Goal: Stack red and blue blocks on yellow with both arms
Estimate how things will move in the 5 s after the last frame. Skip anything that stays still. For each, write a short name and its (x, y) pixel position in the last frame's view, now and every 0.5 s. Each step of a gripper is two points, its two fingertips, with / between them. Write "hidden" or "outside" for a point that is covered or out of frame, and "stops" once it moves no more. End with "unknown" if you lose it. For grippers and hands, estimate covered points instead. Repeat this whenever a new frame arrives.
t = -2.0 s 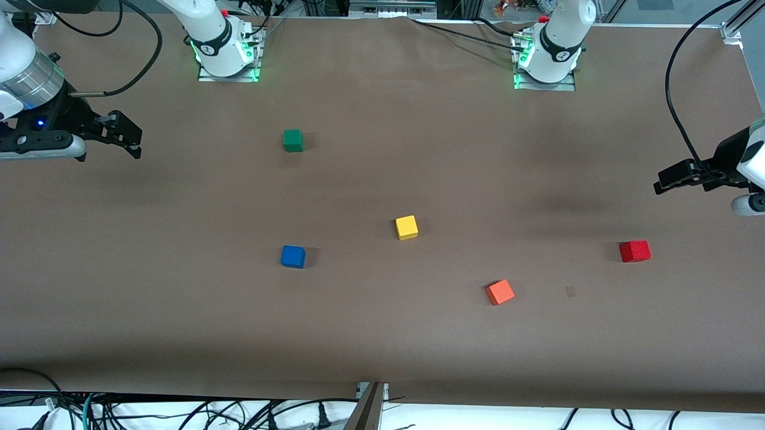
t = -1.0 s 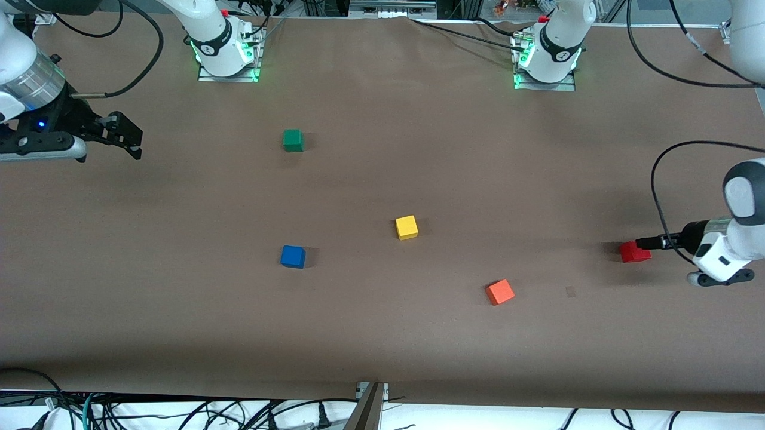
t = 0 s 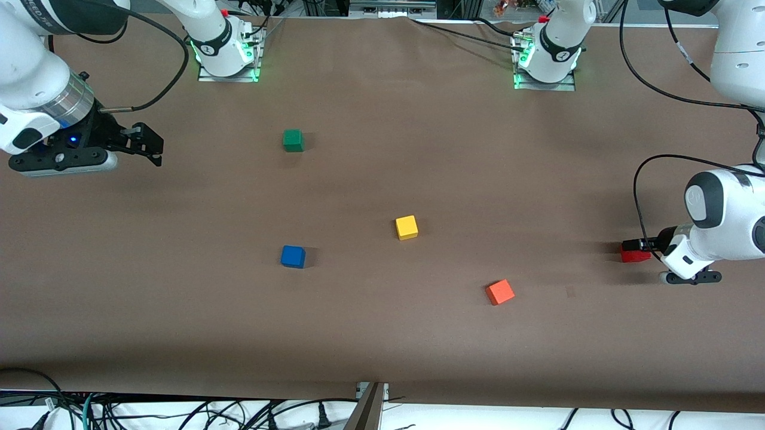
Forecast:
red block: (635, 251) (635, 251) (633, 253) (615, 255) (536, 247) hidden hidden hidden hidden hidden (406, 222)
blue block: (293, 257) (293, 257) (293, 257) (293, 257) (293, 257) (293, 257) (293, 257) (293, 257) (264, 253) (239, 250) (241, 249)
robot's left gripper: (624, 247)/(656, 246) (623, 250)/(654, 248) (626, 251)/(644, 250) (611, 254)/(630, 254) (528, 246)/(548, 244) (428, 206)/(448, 204) (405, 202)/(424, 200) (398, 211)/(417, 209) (399, 219)/(418, 216) (396, 221)/(415, 218) (395, 234)/(428, 227)
robot's right gripper: (109, 167)/(157, 163) (118, 170)/(164, 168) (143, 189)/(185, 187) (188, 220)/(228, 218) (236, 249)/(271, 252) (261, 259)/(293, 265) (275, 258)/(305, 265) (281, 261)/(299, 265) (249, 258)/(269, 261) (226, 257)/(246, 258) (229, 255)/(249, 257)

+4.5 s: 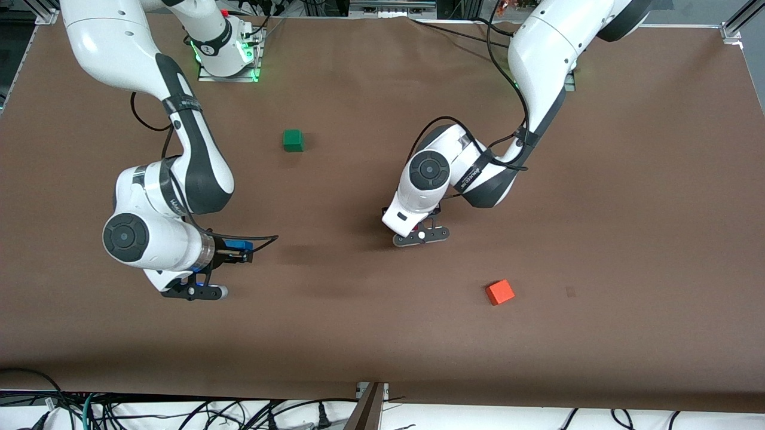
blue block: (238, 250) (241, 249) (295, 225) (376, 189) hidden hidden hidden hidden hidden hidden hidden
robot's left gripper: (395, 221)/(416, 218) (397, 237)/(431, 229) (481, 266)/(521, 258) (600, 255)/(646, 251) (646, 223)/(694, 218) (648, 185)/(697, 178) stops
robot's right gripper: (226, 257)/(247, 258) (229, 255)/(249, 257) (277, 235)/(298, 236) (370, 192)/(391, 192) (394, 208)/(414, 206) (402, 219)/(422, 217) (400, 221)/(421, 218) (398, 223)/(419, 220) (398, 226)/(418, 223) (395, 227)/(421, 222) (376, 224)/(412, 220)

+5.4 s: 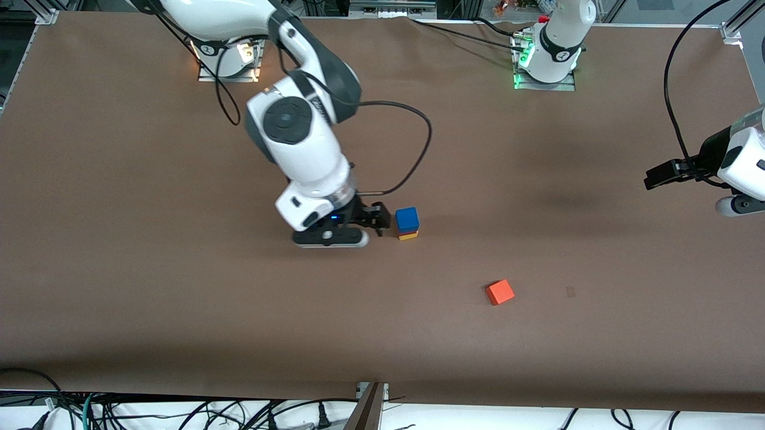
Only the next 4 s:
robot's right gripper: (337, 234)/(377, 233) (249, 228)/(291, 233) (178, 180)/(220, 186) (128, 152)/(171, 153) (117, 150)/(162, 151) (105, 147)/(153, 149) (114, 159)/(162, 160) stops

